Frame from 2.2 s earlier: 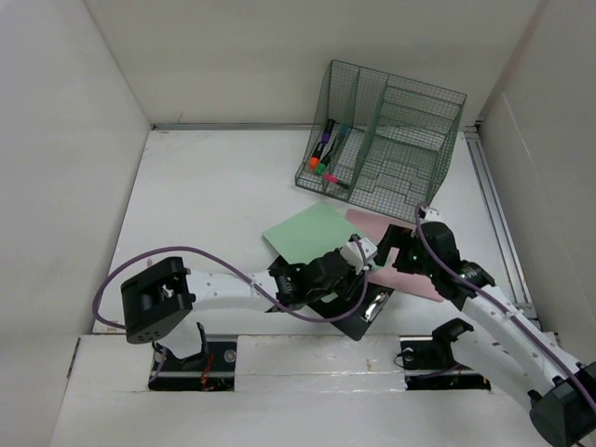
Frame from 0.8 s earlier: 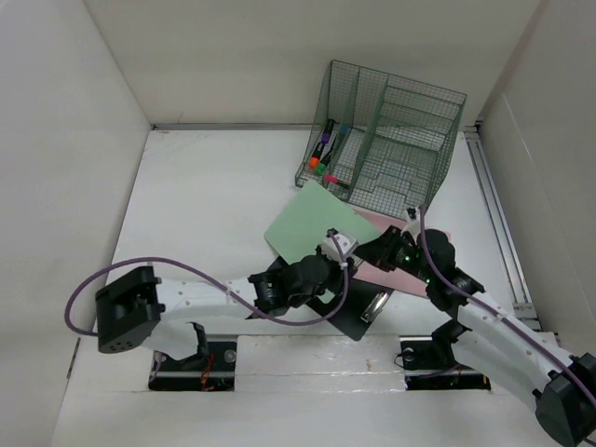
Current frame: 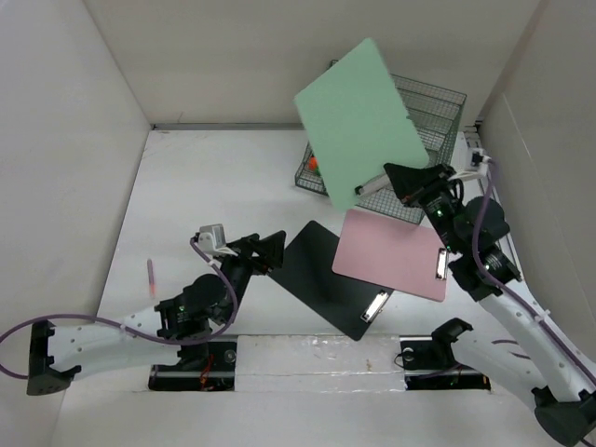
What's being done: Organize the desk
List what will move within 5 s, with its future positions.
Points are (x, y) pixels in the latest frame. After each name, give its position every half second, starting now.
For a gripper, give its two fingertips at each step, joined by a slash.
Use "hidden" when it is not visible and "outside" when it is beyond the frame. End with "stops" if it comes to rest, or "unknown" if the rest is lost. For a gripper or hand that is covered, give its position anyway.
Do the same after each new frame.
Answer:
green clipboard: (361, 123) (423, 139) (420, 134) (414, 125) stops
robot's left gripper: (259, 233)/(284, 231) (282, 247)/(308, 251) (285, 251)/(310, 256) (286, 252)/(311, 258) (288, 253)/(314, 259) (292, 256)/(318, 263) (312, 256)/(337, 264) (343, 272)/(353, 280) (375, 303)/(385, 320) (373, 302)/(382, 317) (368, 293)/(382, 314)
robot's right gripper: (390, 162)/(391, 162) (427, 173)/(428, 176) (415, 159)/(416, 162) (411, 150)/(412, 153) (417, 148)/(418, 150) (414, 144)/(421, 165) (424, 156)/(434, 180) (433, 197)/(435, 201) (429, 213)/(437, 223) (427, 216)/(436, 225) (418, 218)/(428, 226)

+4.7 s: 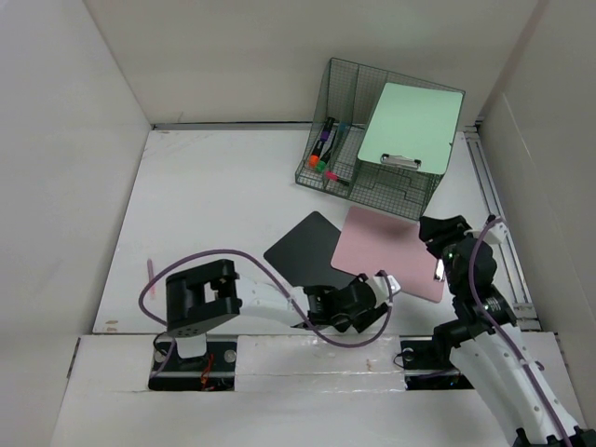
black clipboard: (327, 273) (327, 273) (327, 273) (315, 274) (292, 275) (288, 269) (285, 262) (289, 240) (285, 205) (394, 112) (435, 129)
robot's left gripper: (363, 300)/(374, 316) (366, 294)/(380, 315) (365, 297)/(375, 311) (347, 301)/(352, 307) (332, 292)/(339, 298) (329, 289)/(335, 295) (325, 282)/(331, 288) (320, 272)/(328, 278) (252, 231)/(281, 233) (249, 236)/(278, 234) (287, 249)/(318, 257)
robot's right gripper: (423, 217)/(433, 225) (417, 218)/(427, 227) (418, 218)/(427, 226) (409, 220)/(425, 232) (362, 256)/(384, 263) (328, 275)/(344, 276) (327, 269)/(331, 270) (327, 260)/(328, 260) (324, 222)/(325, 222) (409, 150)/(410, 151) (440, 164)/(441, 165)

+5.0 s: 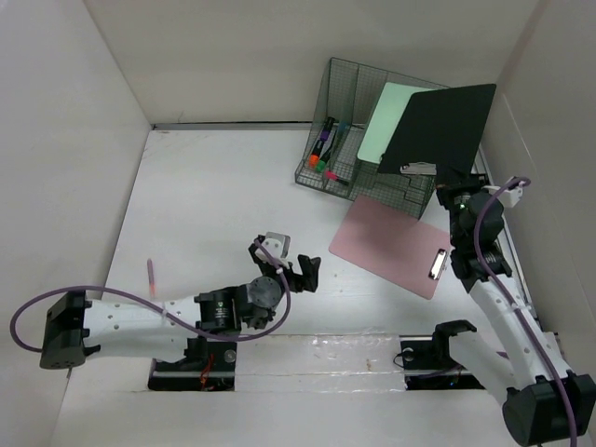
black clipboard: (438, 131) (429, 131) (427, 123) (412, 132) stops
pink clipboard: (392, 247) (388, 251) (388, 251) (388, 251) (388, 251) (388, 251) (388, 251) (385, 250) (377, 248) (375, 248) (371, 250)
robot's left gripper: (288, 250)/(319, 257) (309, 266)/(338, 280) (316, 265)/(345, 280) (320, 268)/(347, 283) (349, 267)/(374, 285) (396, 270)/(416, 290) (431, 269)/(449, 291) (438, 272)/(443, 277) (408, 284)/(409, 286) (367, 287)/(369, 288) (360, 282)/(376, 299)
robot's right gripper: (440, 163)/(440, 165) (435, 162)/(435, 164) (435, 159)/(436, 161) (422, 159)/(423, 163) (430, 156)/(435, 177) (459, 190)/(459, 190) (469, 183)/(479, 193) (471, 185)/(482, 193) (466, 183)/(478, 191) (444, 183)/(455, 190) (443, 183)/(454, 189)

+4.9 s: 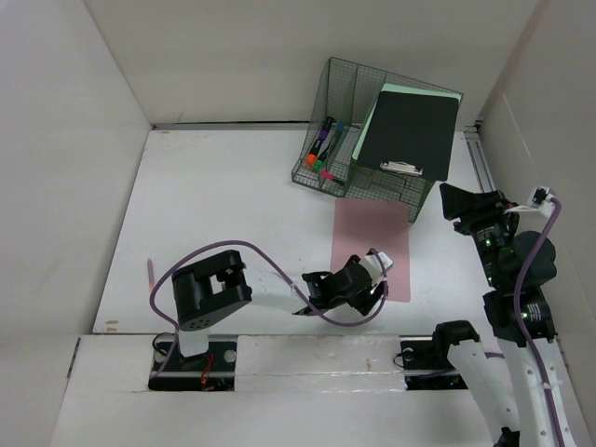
pink clipboard: (371, 250) (360, 256) (331, 271) (309, 274) (305, 274) (305, 274) (307, 273) (307, 273) (301, 262) (297, 258) (296, 257)
robot's left gripper: (361, 282)/(376, 299) (368, 283)/(379, 303) (379, 292)/(380, 294) (354, 299)/(355, 301) (347, 293)/(348, 295) (336, 293)/(351, 313) (345, 298)/(350, 304) (350, 296)/(355, 302) (339, 287)/(344, 292) (335, 285)/(340, 290) (333, 282)/(338, 287)
robot's right gripper: (443, 183)/(454, 190) (443, 183)/(455, 190) (443, 184)/(454, 191) (432, 199)/(445, 205) (396, 231)/(414, 235) (389, 238)/(407, 242) (387, 234)/(405, 238) (379, 234)/(397, 237) (366, 247)/(387, 250) (337, 268)/(355, 266) (335, 276)/(348, 276)

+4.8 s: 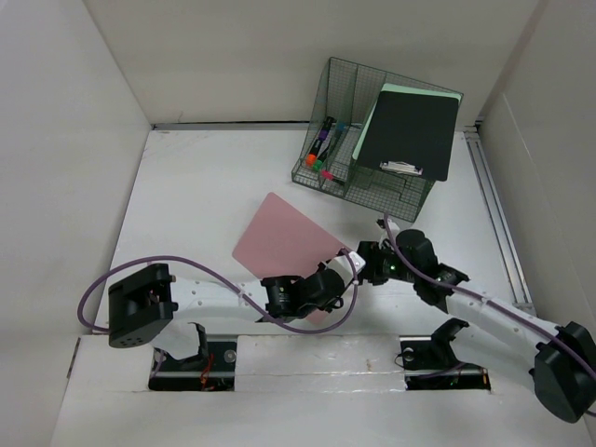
pink clipboard: (295, 258) (296, 257) (298, 251) (302, 222) (355, 146) (418, 113) (424, 127) (410, 133) (412, 131) (413, 130) (415, 134)
robot's left gripper: (334, 284)/(339, 289) (332, 281)/(337, 286) (334, 279)/(338, 283) (288, 244)/(313, 254) (232, 238)/(262, 232) (252, 240)/(285, 237) (257, 243)/(291, 242) stops
robot's right gripper: (336, 275)/(351, 274) (331, 275)/(342, 275) (328, 271)/(330, 271) (332, 251)/(334, 251) (350, 184)/(352, 184) (441, 155)/(442, 157) (418, 161)/(419, 163) (411, 161)/(411, 164) (410, 159)/(411, 161) (409, 134)/(410, 154) (418, 138)/(424, 164)

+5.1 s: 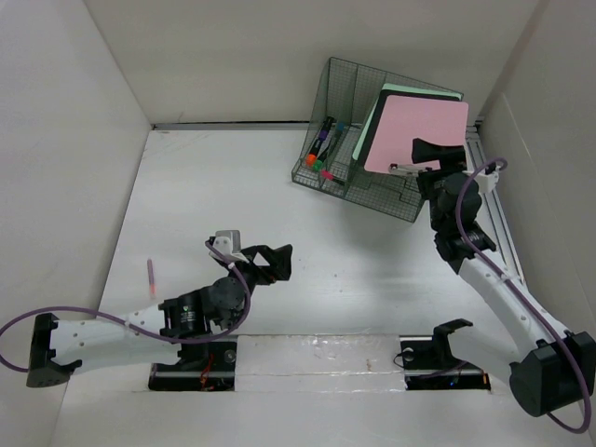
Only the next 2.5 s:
pink clipboard: (416, 136) (412, 118) (408, 125) stops
robot's left gripper: (257, 246)/(291, 245) (258, 243)/(292, 242) (260, 243)/(294, 243) (263, 245)/(298, 246) (250, 243)/(284, 241) (233, 249)/(265, 242)
robot's right gripper: (418, 139)/(424, 165) (406, 118)/(425, 143) (409, 146)/(434, 167) (438, 167)/(464, 191) (421, 202)/(451, 203) (396, 237)/(420, 232)

